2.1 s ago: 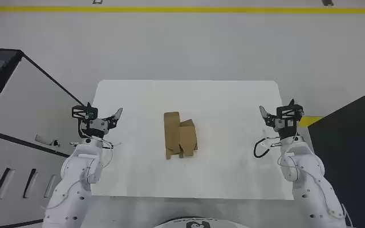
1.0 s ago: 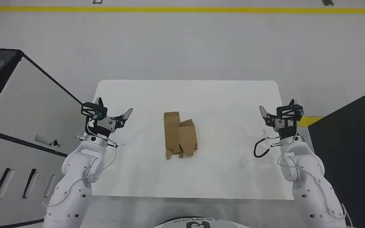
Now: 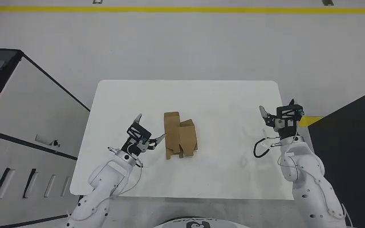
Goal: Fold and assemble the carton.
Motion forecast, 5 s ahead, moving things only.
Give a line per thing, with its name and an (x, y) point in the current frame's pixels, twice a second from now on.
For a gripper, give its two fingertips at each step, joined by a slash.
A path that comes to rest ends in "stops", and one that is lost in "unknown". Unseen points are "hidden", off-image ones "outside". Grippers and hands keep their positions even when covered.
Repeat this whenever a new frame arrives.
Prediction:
robot's left gripper: (138, 114)/(167, 135) (146, 121)/(171, 143) (154, 127)/(175, 149) (161, 130)/(178, 153) (169, 135)/(183, 158) (168, 135)/(183, 157) (166, 134)/(182, 155) (169, 136)/(181, 152) (173, 139)/(181, 151) (173, 139)/(180, 149) (171, 139)/(178, 148)

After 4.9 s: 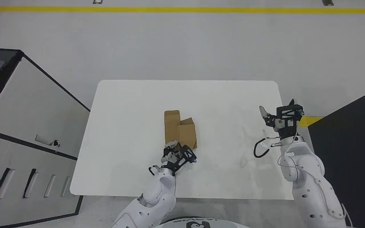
brown cardboard carton: (180, 134) (179, 133) (177, 131) (177, 132) (181, 129) (188, 129) (189, 129) (187, 125) (185, 119) (184, 114) (183, 109)
robot's left gripper: (172, 139)/(179, 148) (173, 143)/(173, 143) (169, 131)/(169, 131) (171, 128)/(172, 128) (172, 123)/(172, 123) (173, 121)/(174, 121) (173, 120)/(173, 120) (166, 118)/(166, 118) (167, 117)/(167, 117) (170, 118)/(170, 118) (172, 117)/(172, 117)

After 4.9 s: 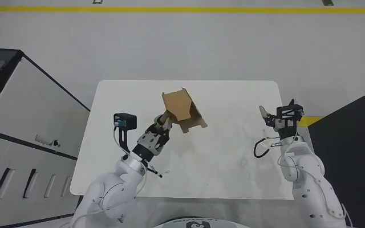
brown cardboard carton: (182, 109) (184, 108) (182, 108) (184, 107) (188, 107) (192, 108) (194, 110) (200, 113) (202, 116) (204, 120) (205, 121)
robot's left gripper: (170, 117)/(170, 117) (171, 114)/(171, 114) (169, 113)/(169, 113) (170, 113)/(170, 114) (176, 111)/(176, 112) (177, 107)/(177, 107) (178, 106)/(179, 106) (184, 108)/(184, 108) (186, 112)/(186, 112) (187, 113)/(187, 114) (189, 116)/(189, 117)
robot's right gripper: (258, 108)/(295, 102) (258, 108)/(295, 102) (258, 108)/(295, 102) (258, 108)/(295, 102) (258, 108)/(295, 102) (253, 108)/(288, 97) (252, 118)/(274, 95) (245, 114)/(252, 93) (251, 108)/(244, 97) (254, 104)/(239, 105) (251, 90)/(230, 105)

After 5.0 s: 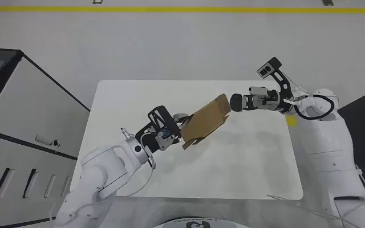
brown cardboard carton: (205, 121) (206, 121) (209, 123) (211, 126) (213, 130) (215, 133) (218, 133) (221, 128) (223, 122) (224, 117) (223, 112)
robot's left gripper: (189, 116)/(189, 117) (190, 117)/(190, 117) (192, 115)/(192, 115) (196, 119)/(196, 119) (194, 121)/(194, 122) (197, 125)/(197, 125) (190, 115)/(200, 131) (151, 93)/(184, 129) (139, 93)/(172, 125) (134, 96)/(166, 128) (134, 96)/(166, 128)
robot's right gripper: (251, 90)/(230, 105) (241, 95)/(223, 109) (236, 107)/(222, 117) (222, 124)/(216, 125) (221, 130)/(218, 130) (223, 130)/(221, 131) (224, 130)/(224, 130) (233, 121)/(233, 121) (237, 116)/(236, 116) (237, 116)/(236, 116) (234, 105)/(234, 105)

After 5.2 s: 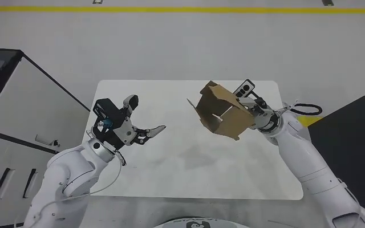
brown cardboard carton: (223, 111) (221, 108) (220, 111) (226, 117) (230, 121) (226, 120) (219, 118) (219, 119) (220, 119) (213, 122) (210, 123)
robot's left gripper: (134, 96)/(166, 128) (134, 96)/(166, 128) (134, 96)/(166, 128) (134, 96)/(166, 128) (134, 96)/(166, 128) (134, 96)/(166, 128) (134, 96)/(166, 128) (141, 97)/(166, 130) (169, 109)/(170, 110) (178, 114)/(179, 115) (179, 116)/(179, 116)
robot's right gripper: (234, 105)/(234, 105) (231, 101)/(231, 102) (233, 106)/(232, 106) (235, 112)/(234, 112) (245, 120)/(244, 120) (235, 118)/(235, 118) (230, 117)/(229, 117) (230, 117)/(229, 117) (230, 117)/(229, 117) (221, 120)/(221, 121) (219, 121)/(219, 121)

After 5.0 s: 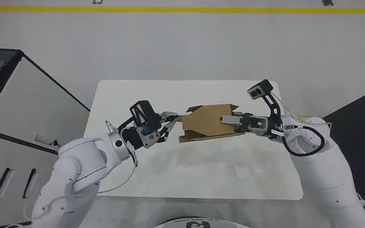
brown cardboard carton: (210, 123) (211, 123) (208, 122) (209, 124) (210, 126) (210, 126) (210, 124) (209, 127) (209, 132) (210, 131) (213, 125)
robot's left gripper: (179, 116)/(179, 116) (181, 120)/(181, 120) (180, 120)/(180, 120) (186, 121)/(187, 122) (201, 126)/(202, 127) (200, 124)/(200, 124) (196, 118)/(196, 118) (187, 113)/(187, 113) (189, 113)/(189, 114) (191, 114)/(191, 115) (186, 112)/(186, 113)
robot's right gripper: (219, 121)/(219, 121) (216, 119)/(215, 119) (213, 120)/(213, 120) (212, 123)/(212, 123) (211, 125)/(211, 125) (211, 125)/(211, 125) (212, 122)/(212, 122) (216, 126)/(216, 126) (216, 135)/(215, 135) (213, 139)/(213, 139) (221, 120)/(221, 120)

